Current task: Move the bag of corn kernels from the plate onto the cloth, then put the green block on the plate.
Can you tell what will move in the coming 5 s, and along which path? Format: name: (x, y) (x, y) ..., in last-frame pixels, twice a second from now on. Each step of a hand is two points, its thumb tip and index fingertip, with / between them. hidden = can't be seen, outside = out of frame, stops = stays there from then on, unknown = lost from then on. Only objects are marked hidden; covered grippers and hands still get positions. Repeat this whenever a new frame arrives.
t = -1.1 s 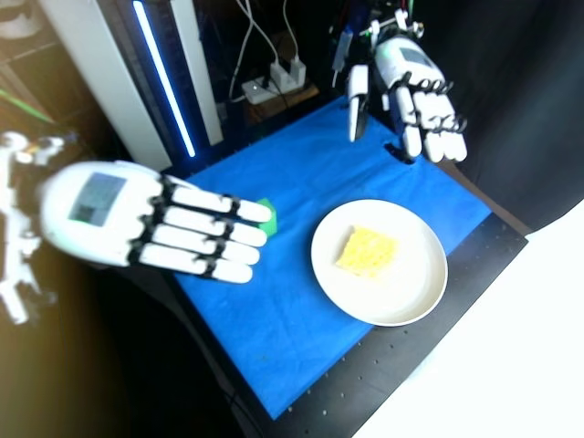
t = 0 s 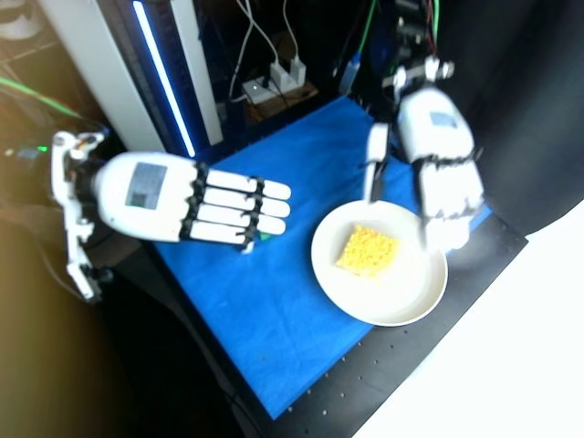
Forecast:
bag of yellow corn kernels: (368, 252) (367, 251) (366, 246) (372, 229) (376, 193) (366, 166) (344, 167) (323, 168) (314, 168) stops
left white robot hand: (239, 201)/(288, 193) (240, 200)/(289, 192) (239, 200)/(288, 192) (237, 201)/(286, 194) (234, 203)/(284, 197) (233, 203)/(283, 203) (233, 201)/(286, 209) (233, 198)/(288, 215) (245, 199)/(295, 216) (252, 207)/(295, 222) (258, 203)/(295, 210)
right white robot hand: (369, 201)/(433, 248) (347, 231)/(391, 282) (343, 240)/(362, 283) (350, 227)/(363, 261) (354, 192)/(371, 217) (349, 158)/(373, 176) (342, 141)/(383, 161) (334, 124)/(393, 146) (335, 116)/(402, 136) (338, 117)/(404, 134) (339, 119)/(402, 136)

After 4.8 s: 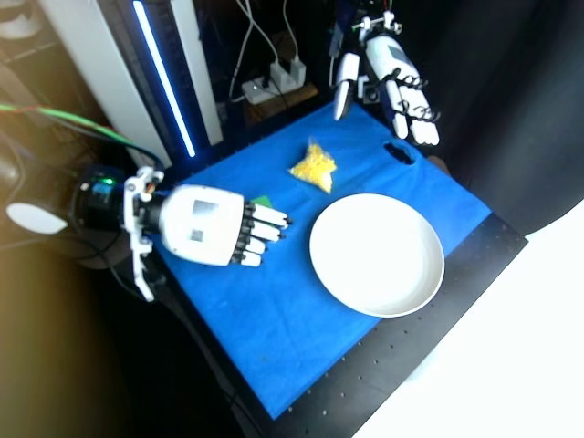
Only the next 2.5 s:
left white robot hand: (249, 210)/(288, 223) (272, 193)/(306, 192) (327, 203)/(363, 197) (360, 243)/(395, 255) (367, 250)/(404, 263) (354, 237)/(400, 248)

